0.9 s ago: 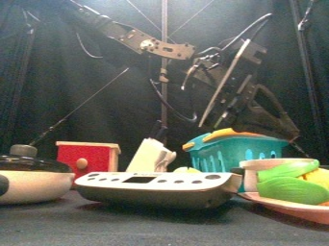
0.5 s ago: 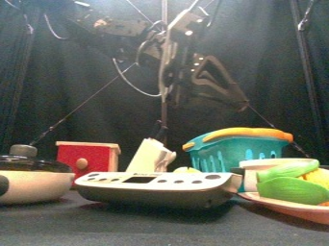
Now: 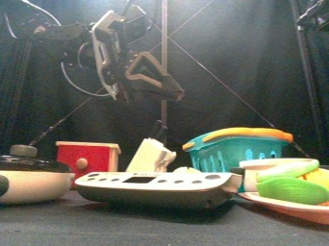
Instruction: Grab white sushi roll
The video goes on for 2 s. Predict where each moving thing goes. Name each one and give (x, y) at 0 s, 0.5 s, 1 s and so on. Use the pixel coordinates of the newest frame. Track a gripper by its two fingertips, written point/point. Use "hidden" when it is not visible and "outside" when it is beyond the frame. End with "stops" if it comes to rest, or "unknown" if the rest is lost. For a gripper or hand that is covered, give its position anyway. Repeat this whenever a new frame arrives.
left gripper: (183, 92)/(180, 100) (140, 87)/(137, 94) (110, 84)/(106, 91) (103, 85)/(100, 91) (100, 86)/(97, 92)

